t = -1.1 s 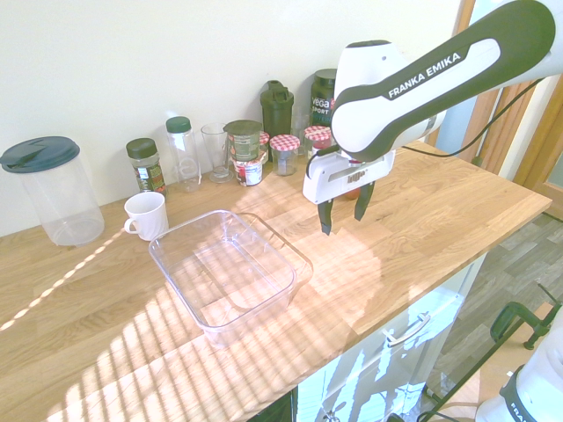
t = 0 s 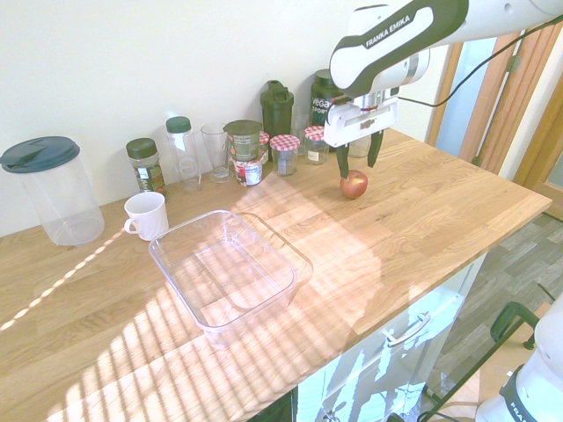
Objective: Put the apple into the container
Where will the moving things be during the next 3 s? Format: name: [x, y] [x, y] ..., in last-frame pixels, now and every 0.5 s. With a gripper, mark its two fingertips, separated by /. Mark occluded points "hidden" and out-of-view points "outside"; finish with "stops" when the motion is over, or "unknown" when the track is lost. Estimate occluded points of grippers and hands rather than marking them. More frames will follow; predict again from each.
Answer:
red apple: [354, 185] [354, 185] [324, 183] [287, 181] [249, 180] [234, 235] [232, 258]
robot gripper: [345, 177]/[370, 166] [345, 189]/[370, 179] [314, 192]/[340, 179] [276, 192]/[302, 176] [237, 192]/[265, 173] [222, 251]/[248, 227] [220, 275]/[246, 250]

